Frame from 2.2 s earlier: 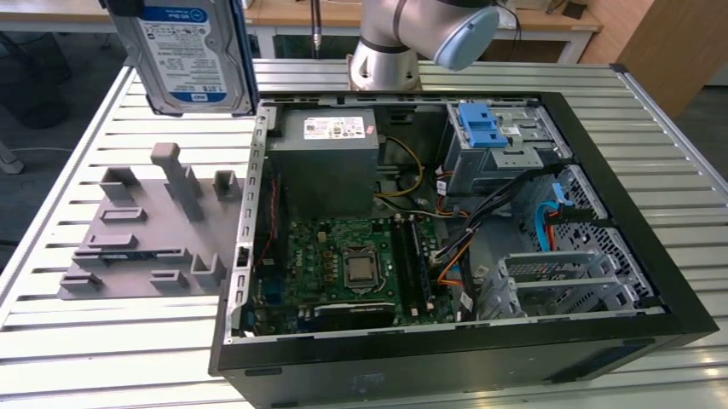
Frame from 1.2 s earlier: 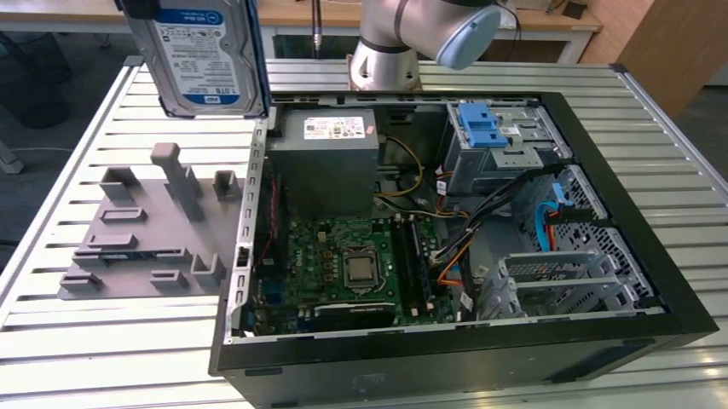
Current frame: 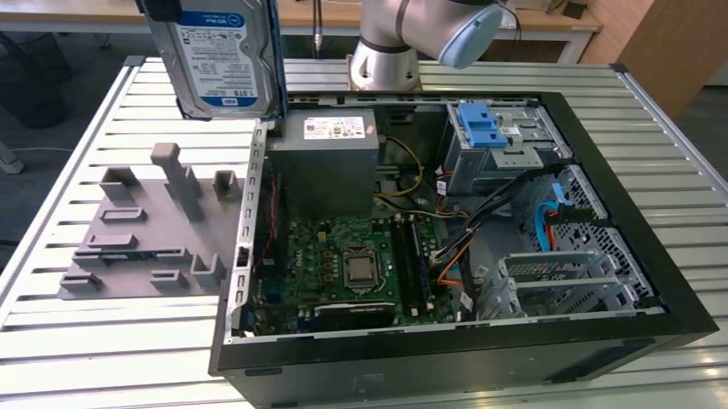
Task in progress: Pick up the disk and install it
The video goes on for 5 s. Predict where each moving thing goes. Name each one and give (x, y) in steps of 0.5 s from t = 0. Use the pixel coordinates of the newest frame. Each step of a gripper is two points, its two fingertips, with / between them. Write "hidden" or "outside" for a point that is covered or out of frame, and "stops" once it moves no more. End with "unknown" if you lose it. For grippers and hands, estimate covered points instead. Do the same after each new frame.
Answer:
hard drive in blue caddy: (220, 53) (227, 54) (235, 55) (245, 55) (256, 55) (270, 55) (283, 55) (292, 55) (299, 57) (300, 59) (302, 62)
gripper: (175, 3)/(167, 19) (185, 4)/(178, 20) (195, 4)/(188, 20) (205, 5)/(199, 20) (217, 5)/(212, 21) (233, 6)/(228, 21) (247, 6)/(243, 21) (258, 6)/(255, 22) stops

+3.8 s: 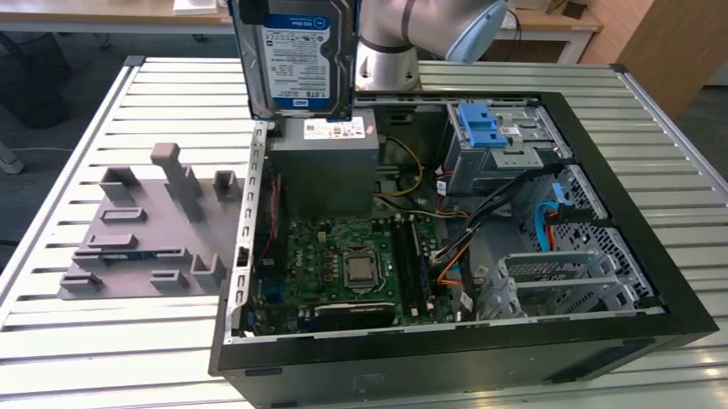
hard drive in blue caddy: (298, 56) (300, 58) (301, 61) (303, 63) (305, 65) (311, 68) (317, 70) (323, 72) (330, 72) (337, 73) (342, 74)
gripper: (259, 6)/(256, 22) (260, 6)/(256, 22) (262, 8)/(258, 23) (264, 11)/(260, 27) (265, 18)/(262, 34) (271, 21)/(268, 38) (278, 23)/(275, 39) (286, 24)/(284, 41) (293, 25)/(291, 41) (299, 26)/(297, 43) (305, 27)/(303, 44)

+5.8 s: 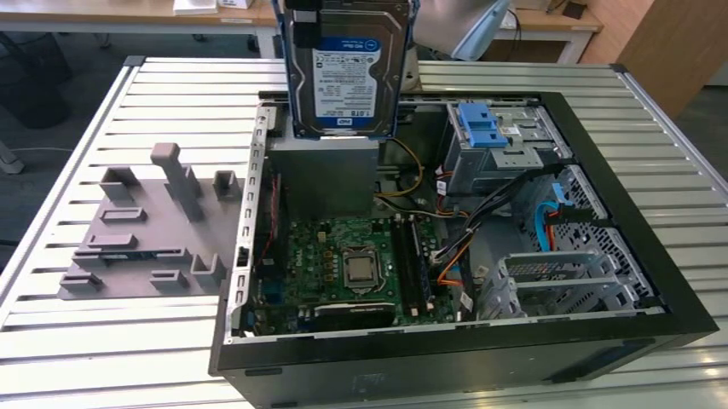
hard drive in blue caddy: (347, 75) (356, 76) (365, 77) (374, 78) (387, 79) (396, 81) (398, 83) (399, 86) stops
gripper: (309, 29)/(308, 45) (314, 30)/(314, 46) (325, 30)/(325, 47) (338, 31)/(338, 47) (352, 32)/(353, 48) (360, 34)/(361, 50) (363, 37)/(365, 54) (364, 39)/(366, 56) stops

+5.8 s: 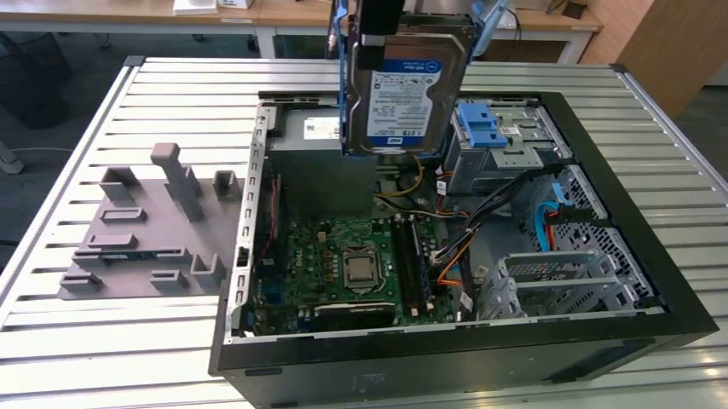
hard drive in blue caddy: (403, 97) (405, 100) (411, 102) (419, 105) (424, 105) (430, 106) (436, 107) (438, 110) (440, 117) (443, 125) (444, 128)
gripper: (366, 49)/(368, 67) (368, 54)/(370, 72) (373, 56)/(375, 74) (382, 57)/(385, 76) (392, 58)/(396, 77) (401, 59)/(404, 77) (401, 59)/(405, 78) (402, 63)/(406, 82) (404, 69)/(408, 88) (406, 76)/(410, 96) (407, 81)/(411, 101)

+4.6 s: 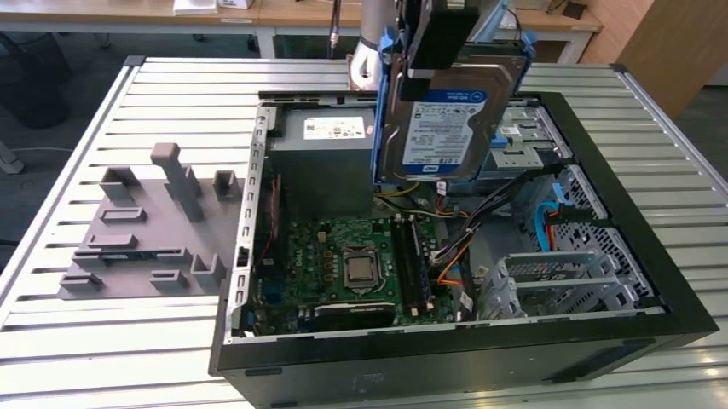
hard drive in blue caddy: (444, 126) (445, 128) (445, 131) (446, 133) (447, 136) (449, 140) (451, 142) (454, 143) (462, 143) (467, 147) (472, 152)
gripper: (406, 77)/(410, 97) (407, 81)/(411, 101) (407, 81)/(412, 102) (408, 84)/(412, 105) (409, 88)/(413, 109) (410, 92)/(414, 114) (411, 94)/(415, 116) (415, 95)/(420, 117) (423, 95)/(429, 117) (432, 95)/(437, 117) (436, 98)/(442, 120)

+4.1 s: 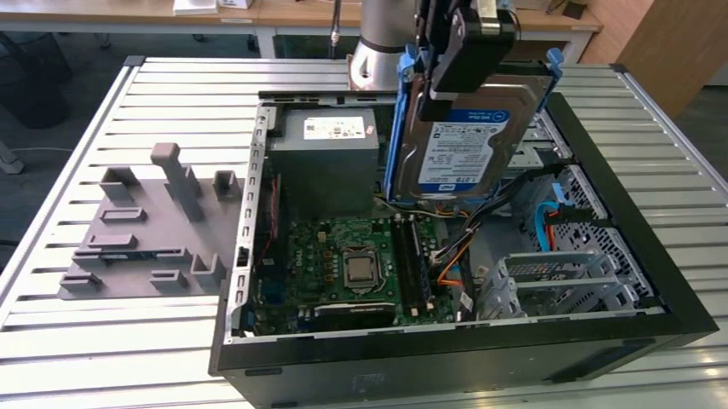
hard drive in blue caddy: (463, 143) (468, 148) (473, 153) (478, 158) (483, 163) (488, 167) (495, 172) (501, 177) (507, 181) (513, 186) (519, 190)
gripper: (425, 95)/(430, 117) (433, 95)/(439, 117) (437, 99)/(443, 121) (440, 106)/(446, 129) (443, 114)/(450, 138) (447, 120)/(454, 145) (452, 124)/(459, 149) (460, 126)/(468, 152) (468, 133)/(476, 158) (474, 141)/(483, 168) (480, 147)/(489, 175)

